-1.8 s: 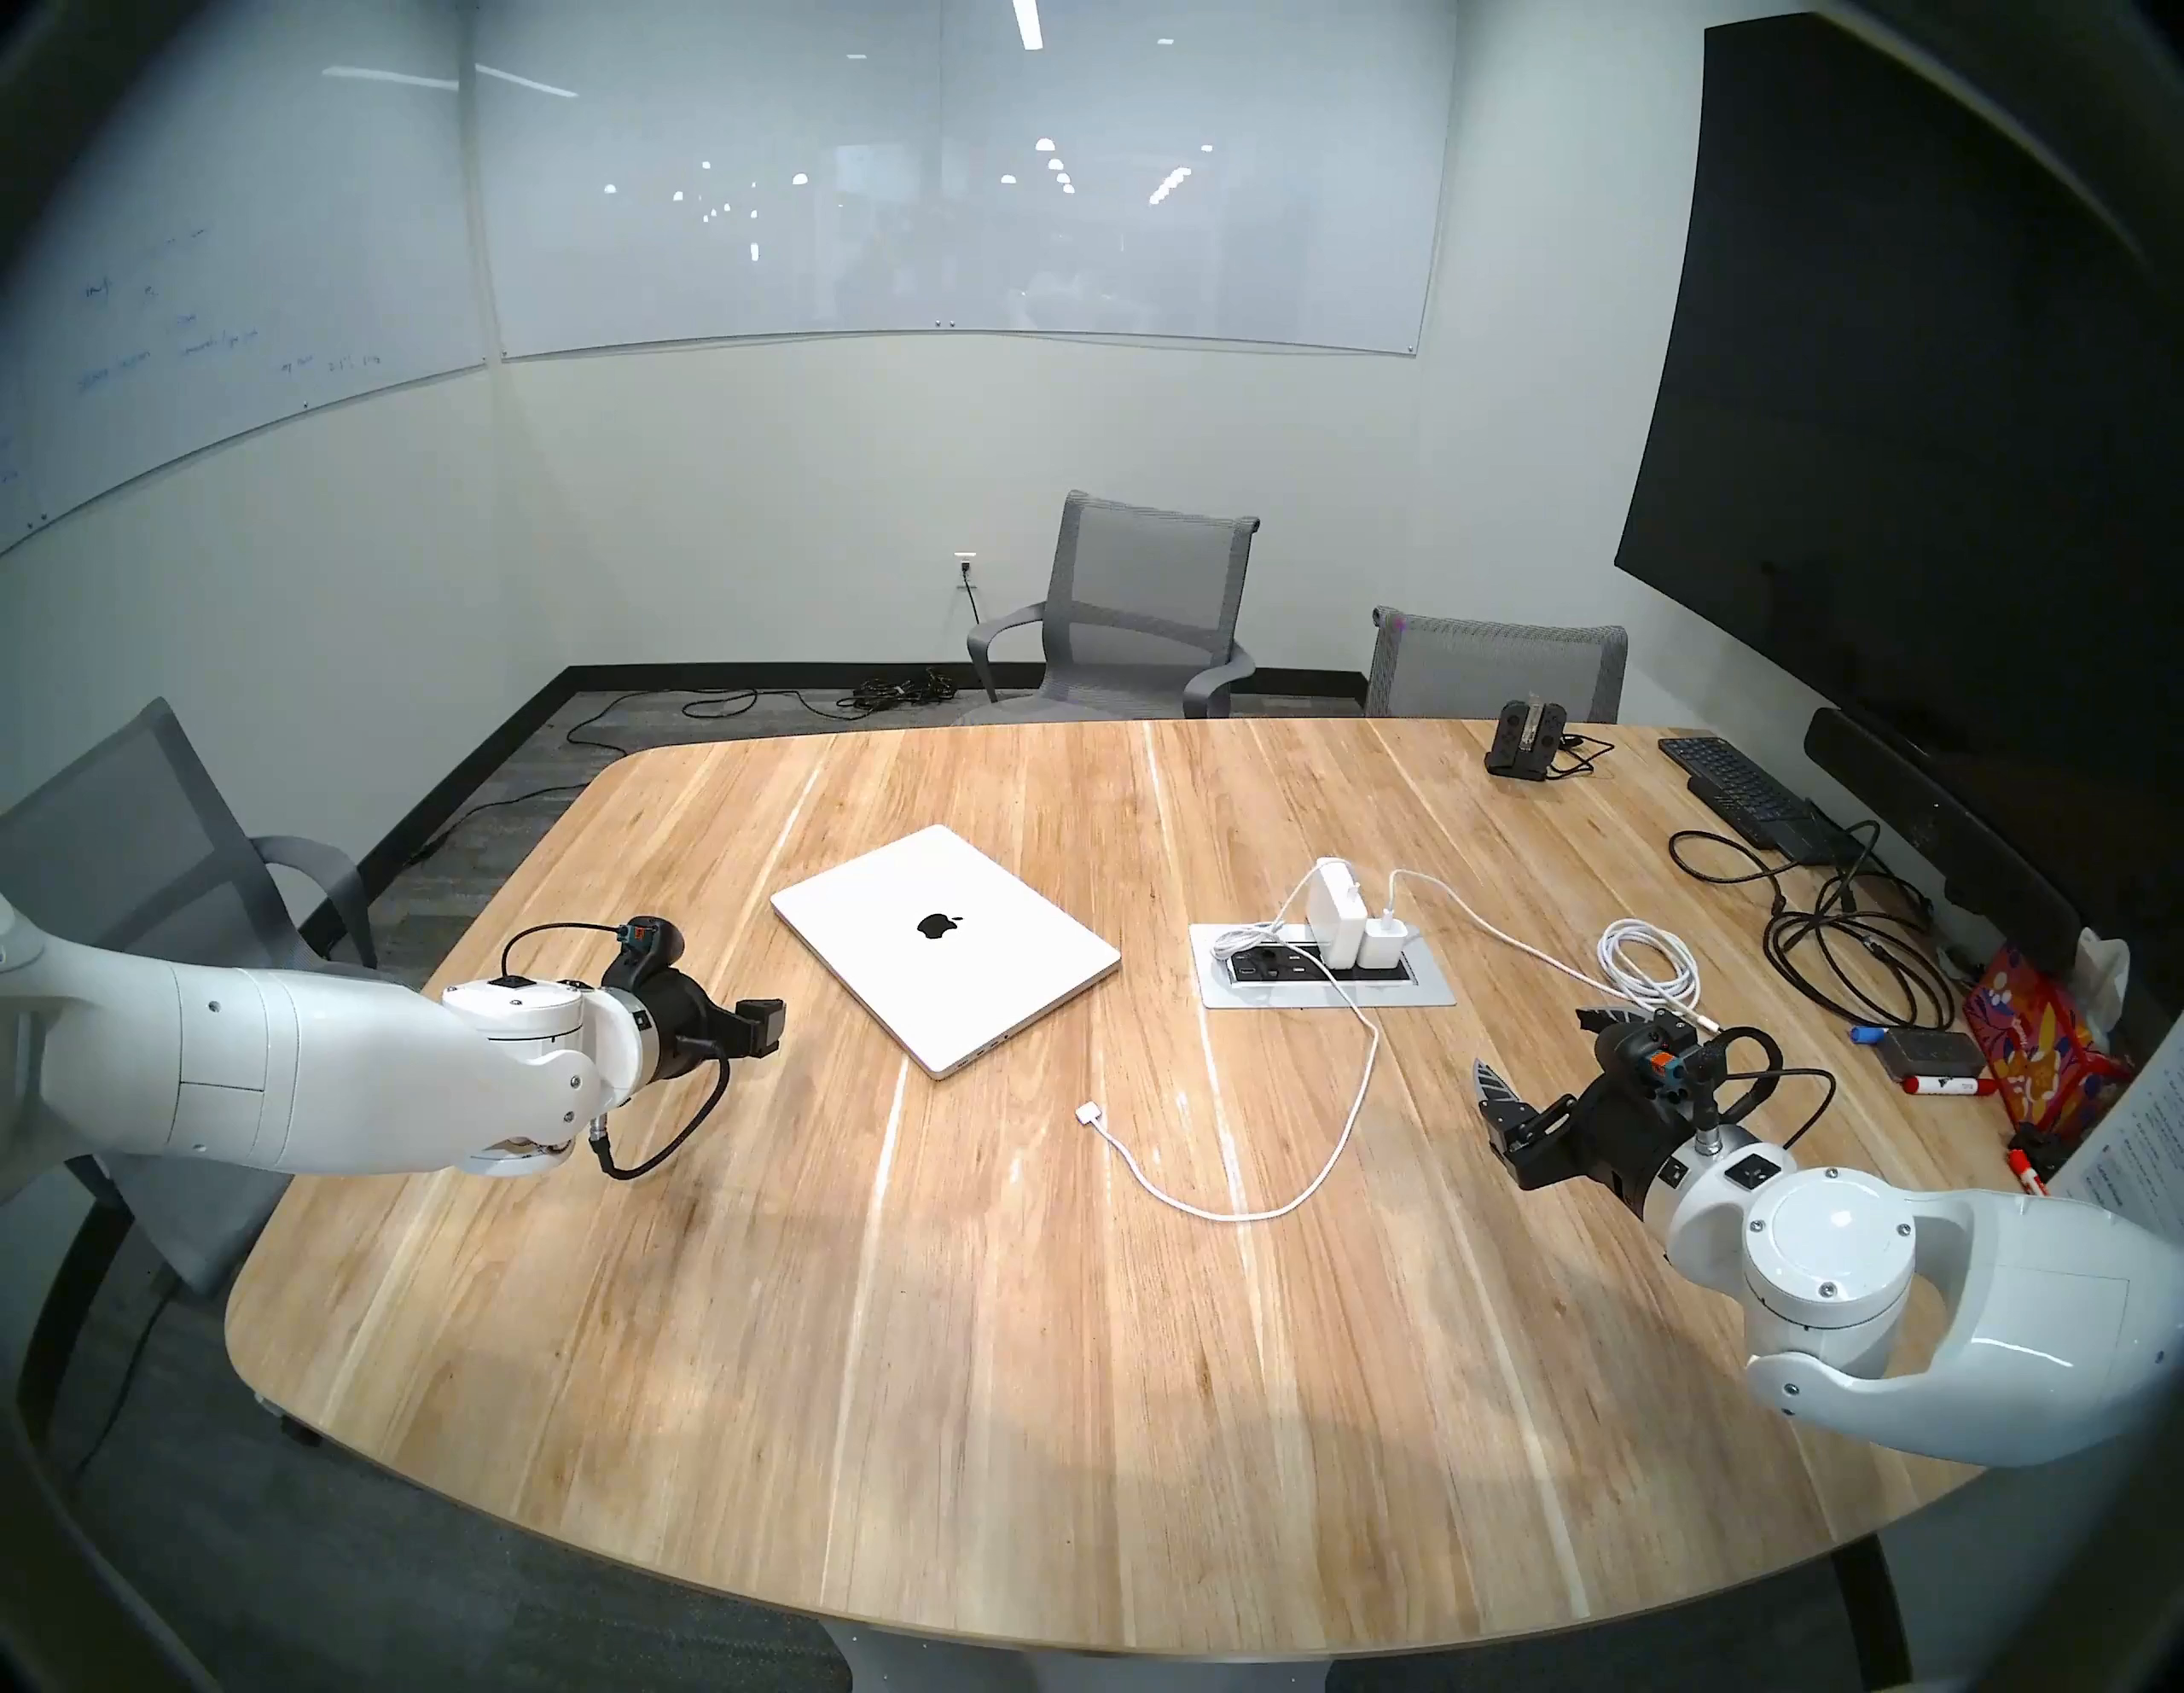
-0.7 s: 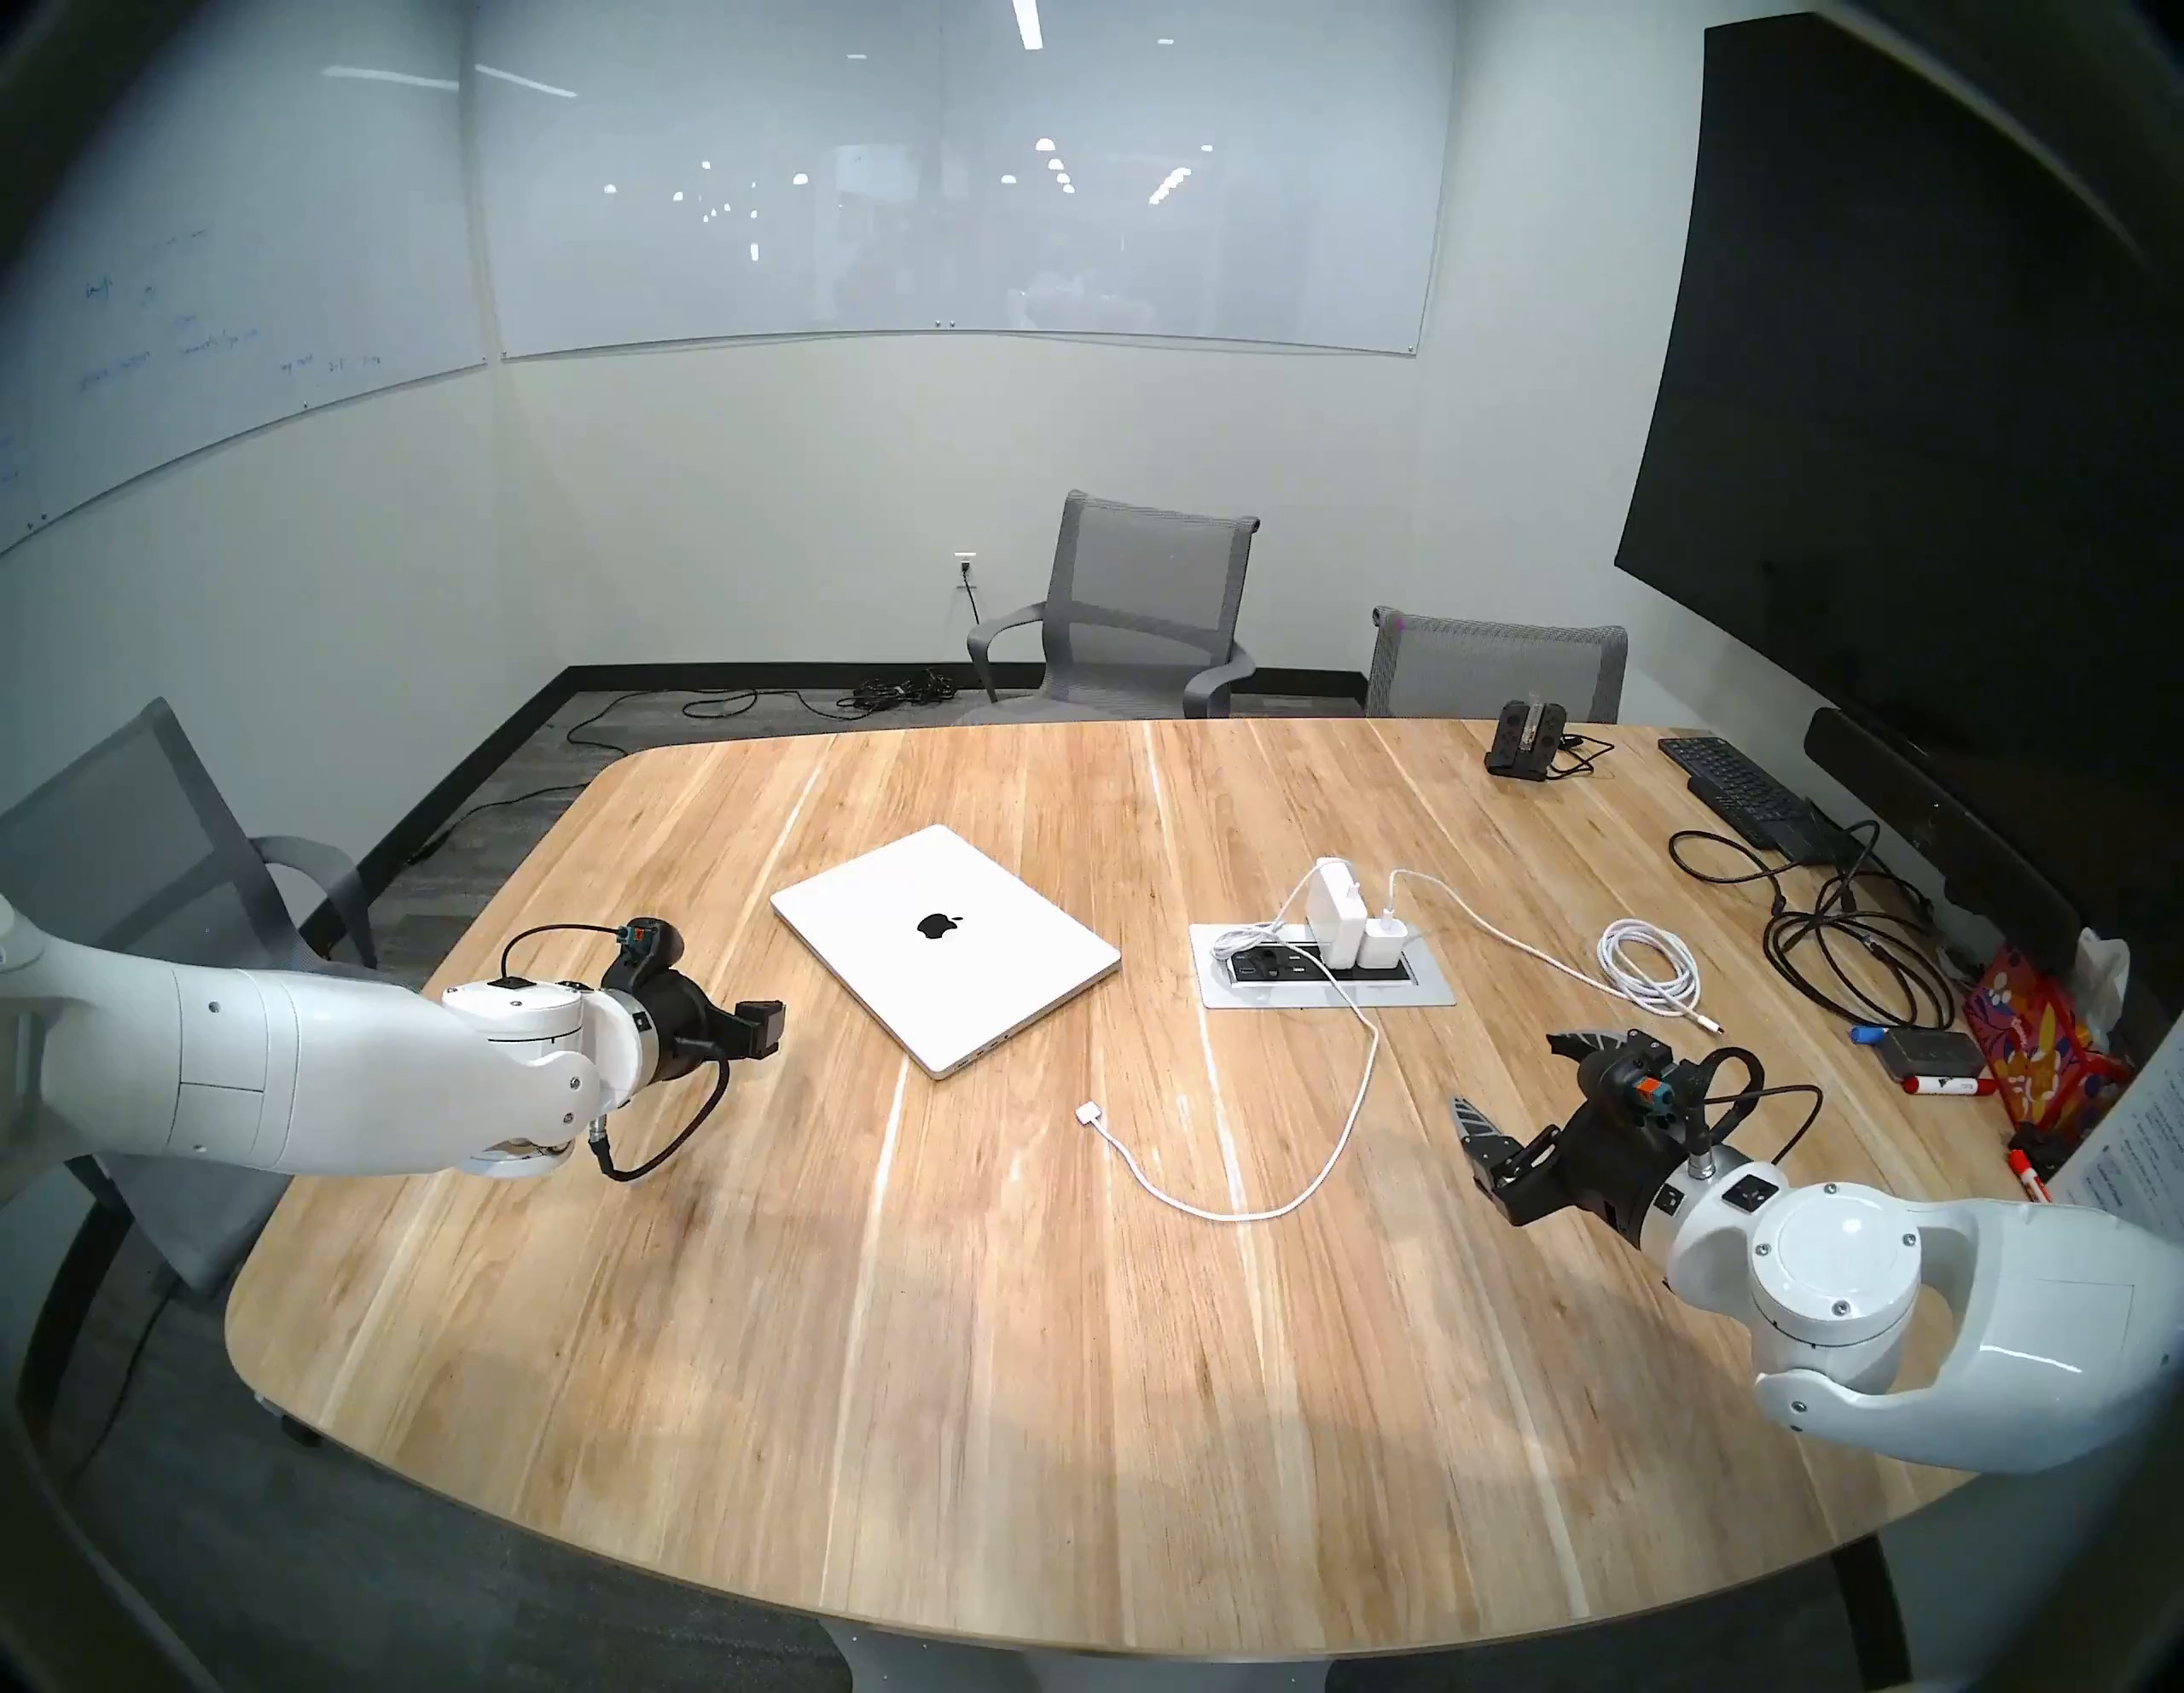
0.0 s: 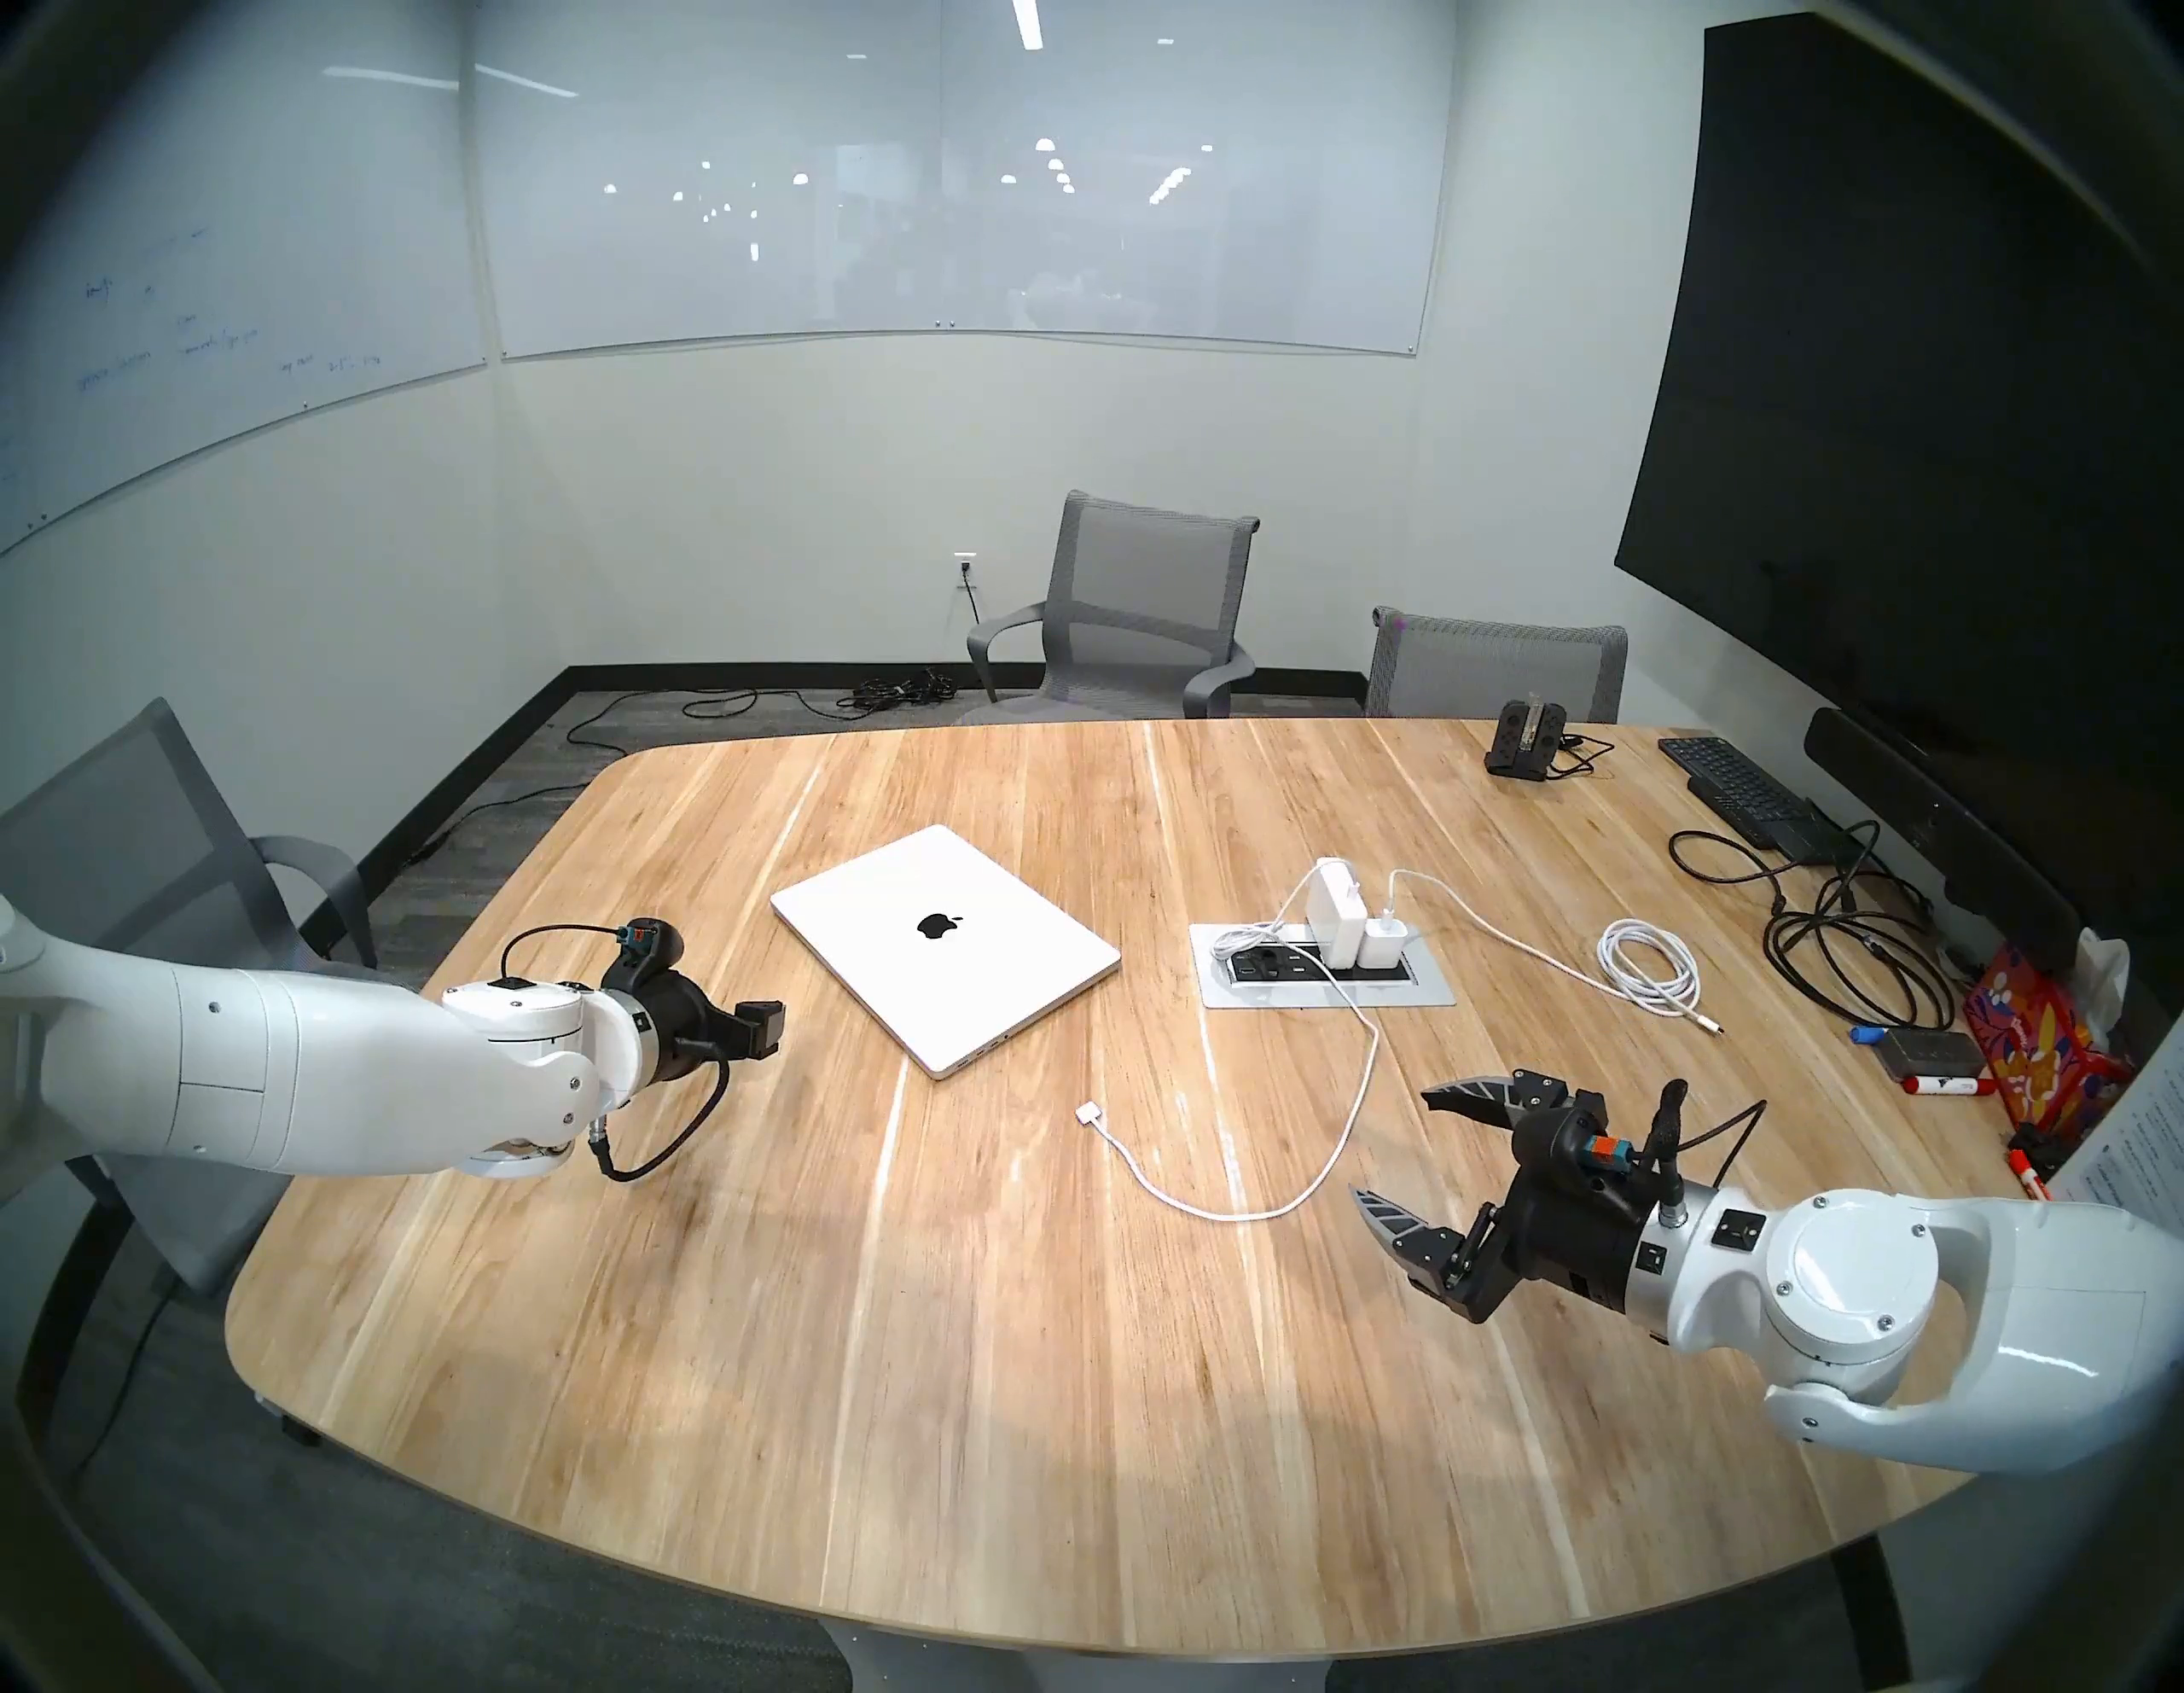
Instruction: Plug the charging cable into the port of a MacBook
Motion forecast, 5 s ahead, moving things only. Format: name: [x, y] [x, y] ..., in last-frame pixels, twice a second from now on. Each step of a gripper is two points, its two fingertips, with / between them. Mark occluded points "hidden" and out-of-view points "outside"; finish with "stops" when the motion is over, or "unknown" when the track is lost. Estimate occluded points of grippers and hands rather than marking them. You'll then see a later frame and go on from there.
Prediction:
robot's right gripper: [1419, 1096]/[1351, 1185] [1381, 1132]/[1334, 1239] [1353, 1155]/[1315, 1264] [1298, 1171]/[1259, 1279] [1266, 1150]/[1224, 1249] [1232, 1138]/[1189, 1233] [1207, 1121]/[1159, 1212] [1187, 1110]/[1137, 1199] [1174, 1114]/[1123, 1200] [1155, 1110]/[1105, 1193] [1138, 1096]/[1087, 1173]

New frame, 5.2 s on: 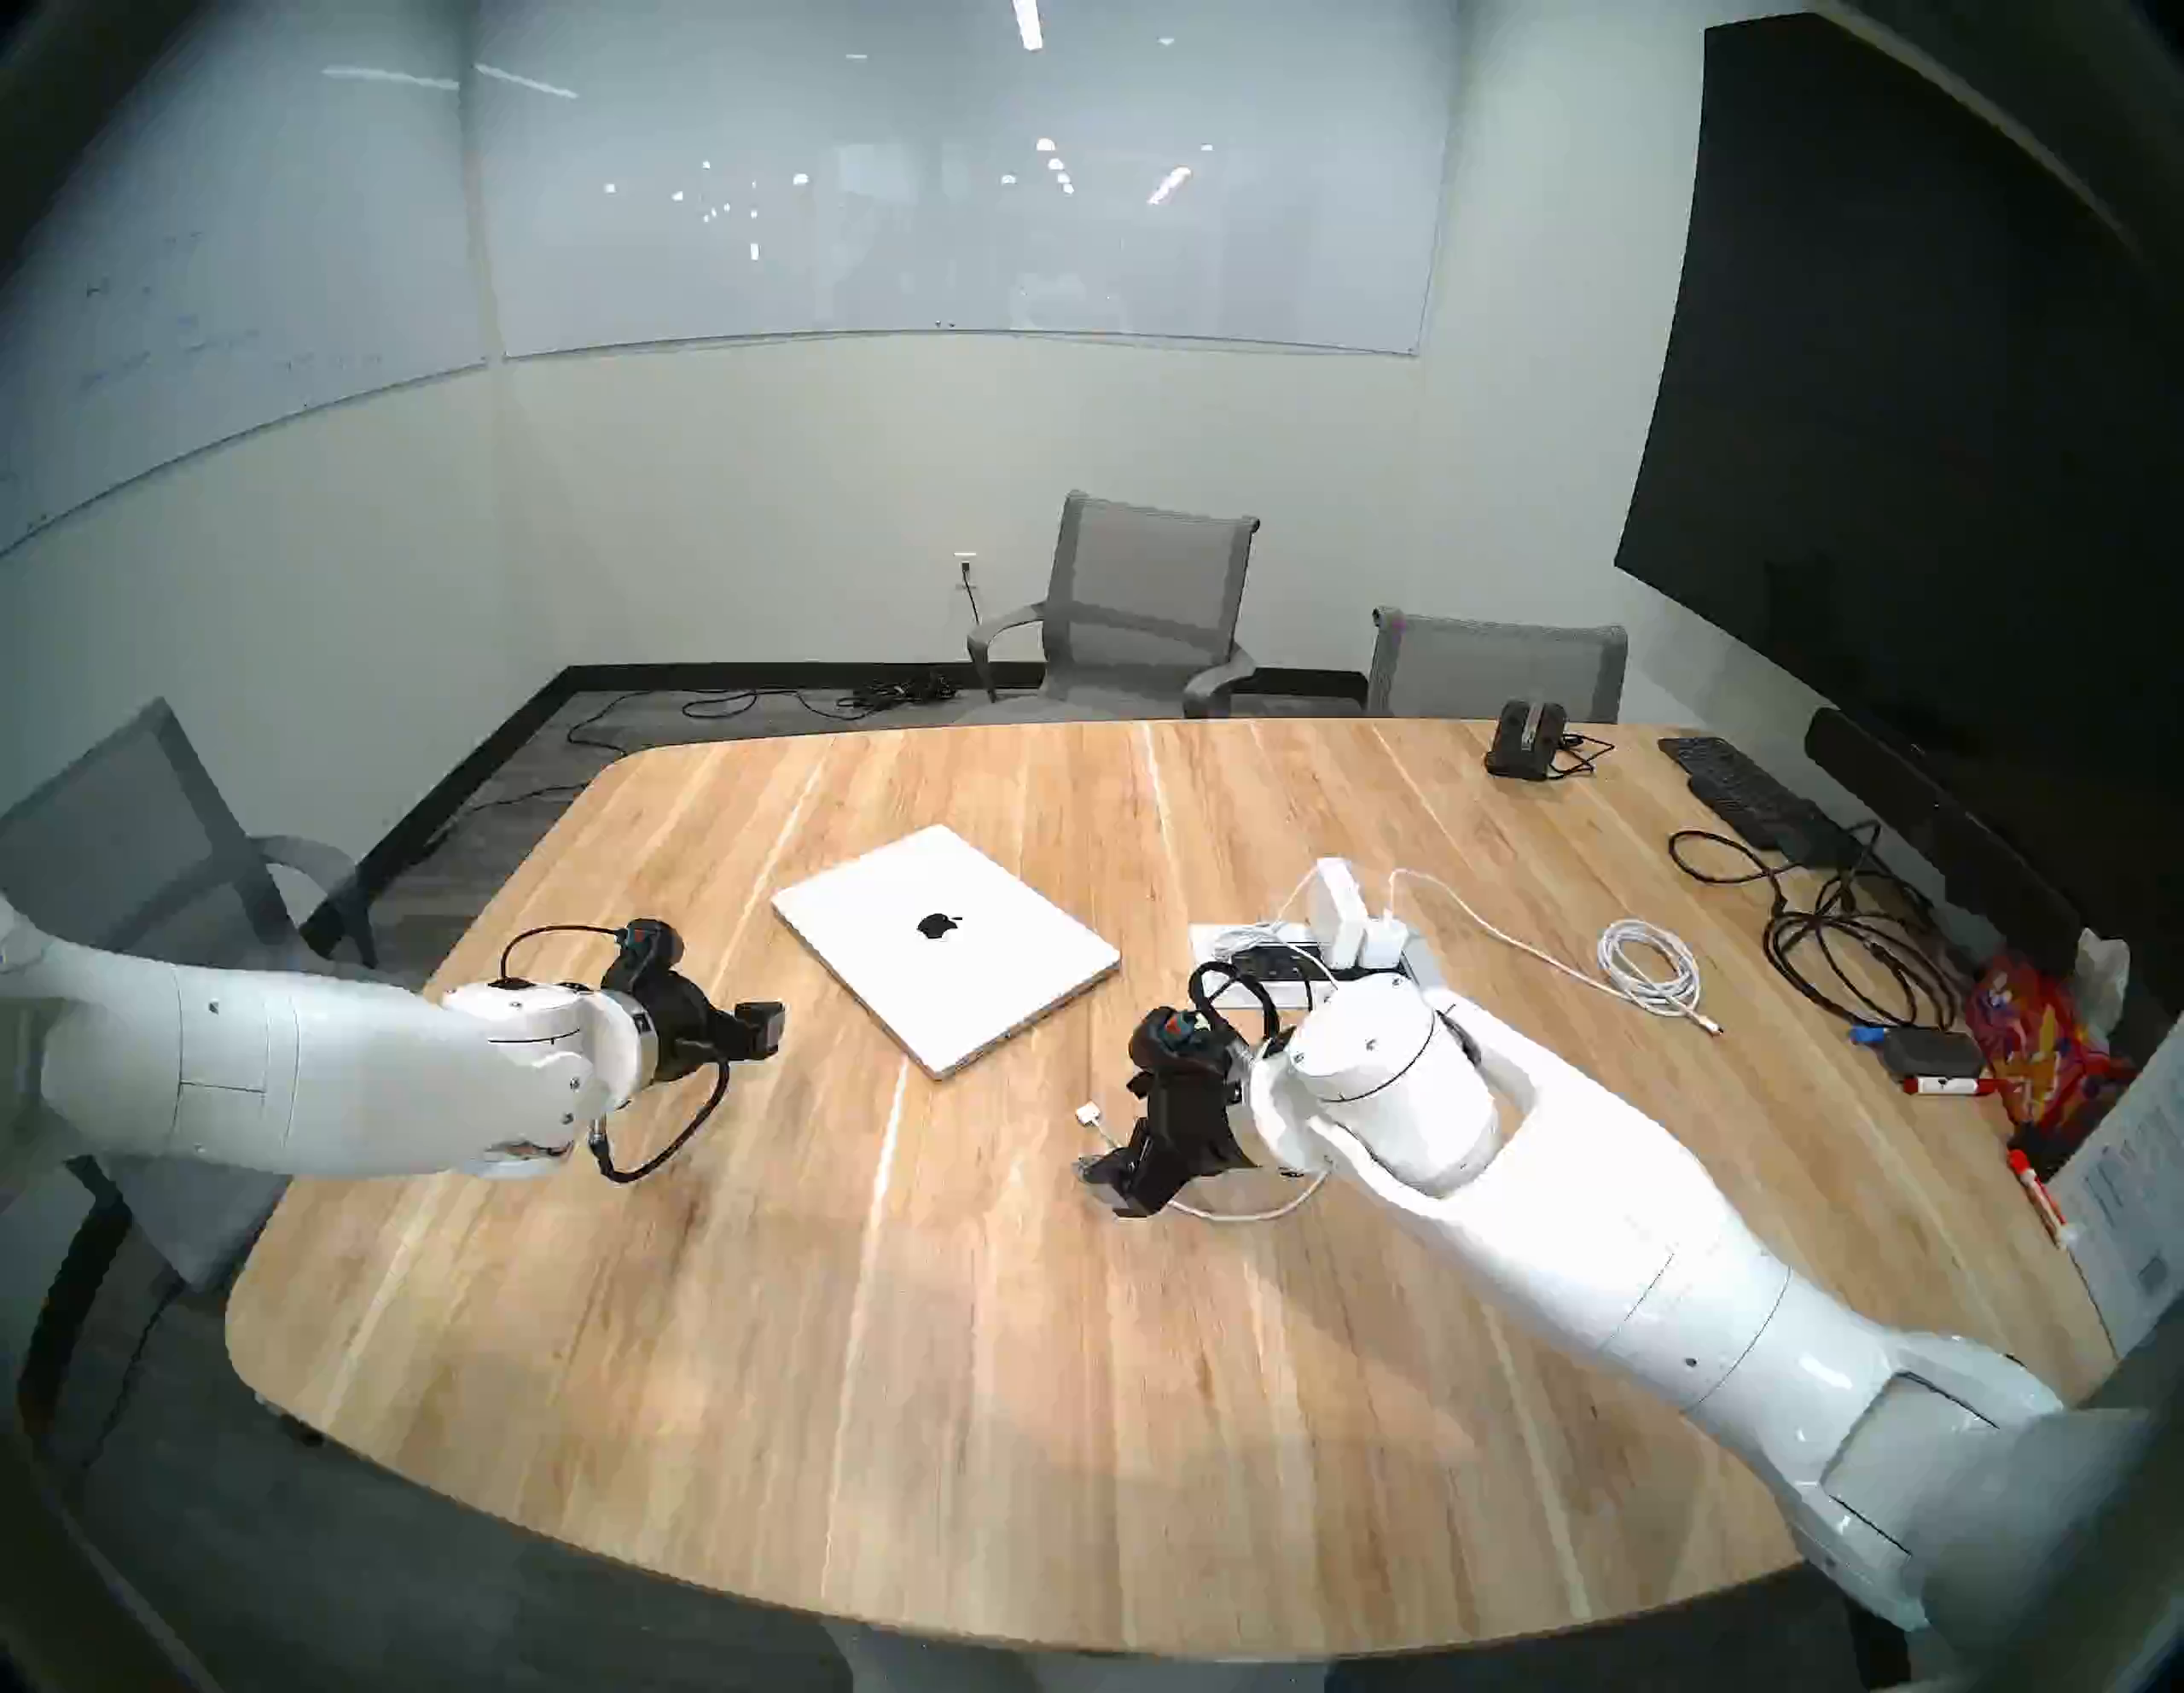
robot's right gripper: [1129, 1088]/[1077, 1165] [1130, 1094]/[1076, 1167] [1144, 1111]/[1090, 1179] [1133, 1117]/[1083, 1180] [1114, 1138]/[1096, 1161] [1124, 1145]/[1107, 1166] [1125, 1151]/[1123, 1154] [1119, 1146]/[1117, 1148] [1100, 1134]/[1098, 1137] [1081, 1138]/[1079, 1140] [1055, 1131]/[1053, 1134]

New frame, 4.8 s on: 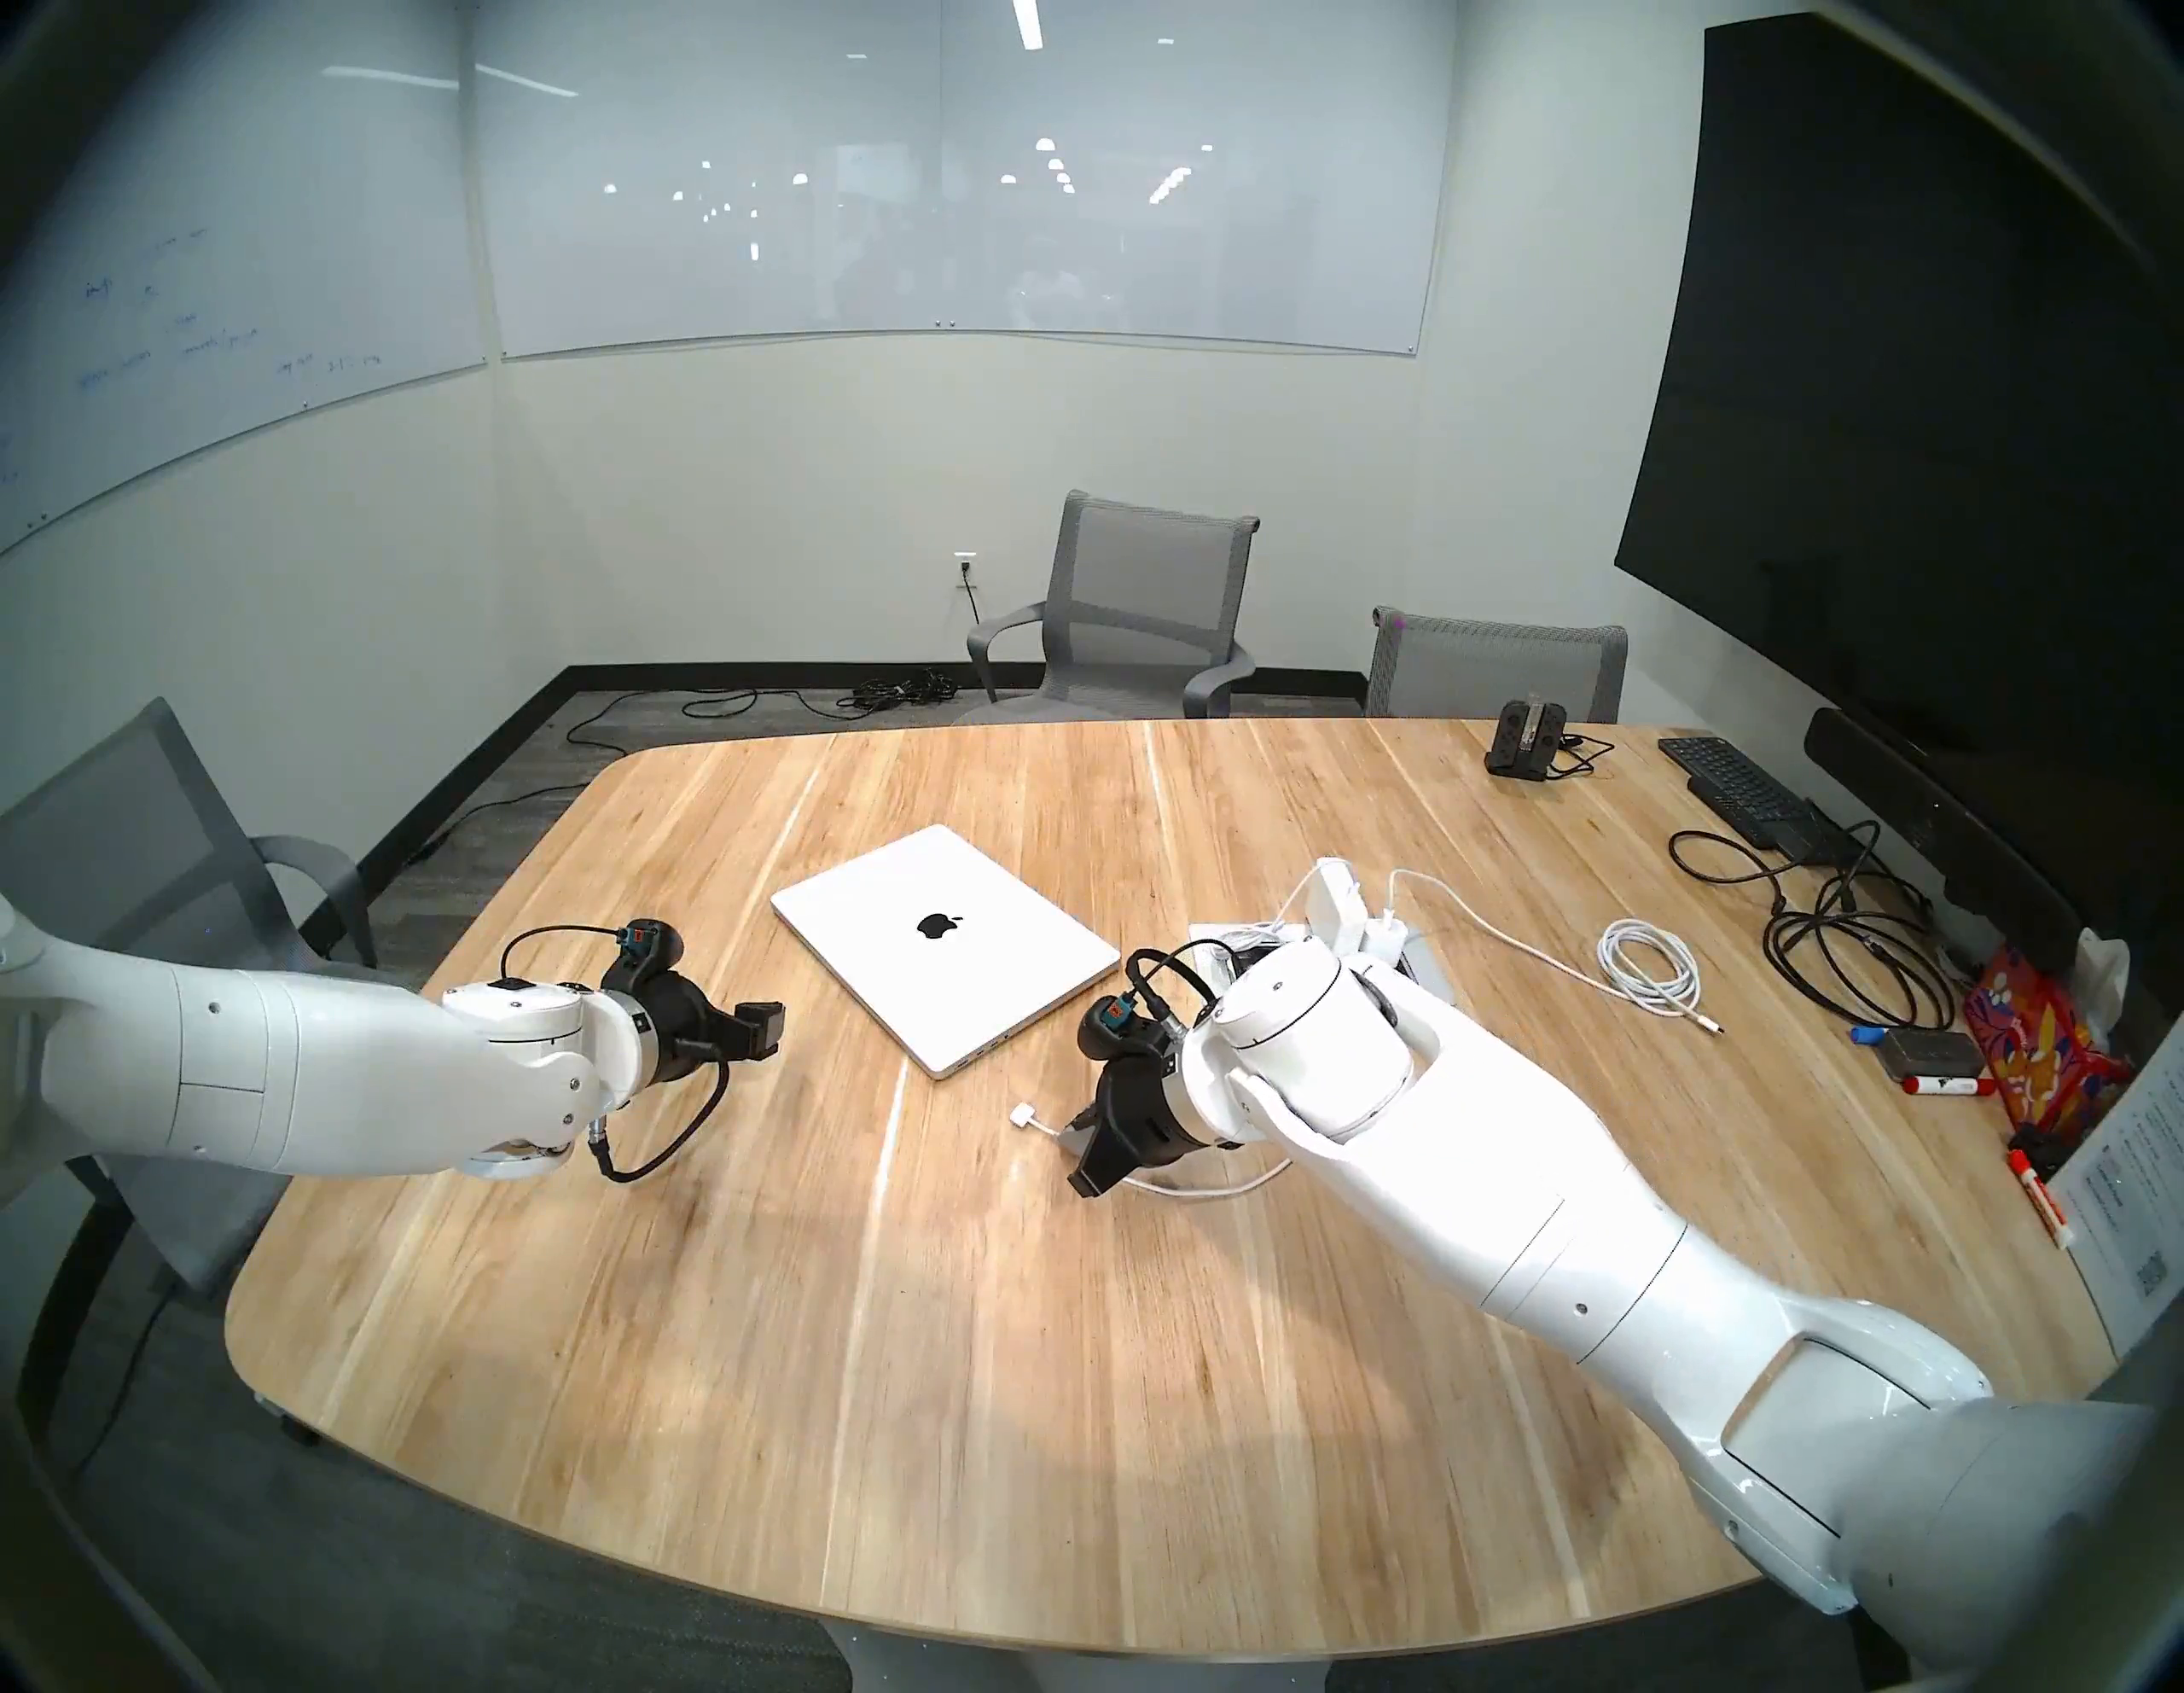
robot's right gripper: [1066, 1137]/[1063, 1139] [1046, 1125]/[1044, 1127] [1027, 1108]/[1025, 1110] [1014, 1099]/[1012, 1101] [1019, 1116]/[1017, 1118] [1015, 1121]/[1013, 1123] [1016, 1125]/[1014, 1127] [1021, 1129]/[1018, 1131] [1028, 1128]/[1026, 1129] [1022, 1118]/[1020, 1120] [1019, 1108]/[1016, 1109]

